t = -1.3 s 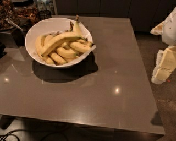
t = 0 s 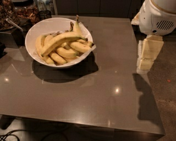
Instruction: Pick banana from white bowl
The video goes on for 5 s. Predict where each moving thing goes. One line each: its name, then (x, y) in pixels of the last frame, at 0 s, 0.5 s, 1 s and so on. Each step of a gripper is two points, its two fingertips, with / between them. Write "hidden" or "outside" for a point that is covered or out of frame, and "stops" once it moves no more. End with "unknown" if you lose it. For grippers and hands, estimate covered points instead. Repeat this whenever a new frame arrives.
robot gripper: (142, 72)/(132, 23) (125, 62)/(116, 17) (108, 51)/(101, 11) (94, 43)/(88, 7) (86, 41)/(81, 7) (81, 40)/(76, 10) (75, 40)/(72, 13) (69, 41)/(67, 17) (66, 45)/(65, 22) (65, 48)/(65, 26) (65, 48)/(66, 29)

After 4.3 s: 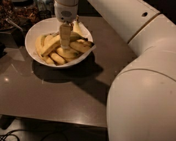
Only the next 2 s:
long yellow banana: (62, 40) (62, 40) (62, 40) (64, 40) (68, 39)
robot gripper: (65, 48)/(65, 25) (65, 48)/(66, 28) (65, 46)/(66, 32) (67, 44)/(67, 34) (71, 44)/(71, 33)

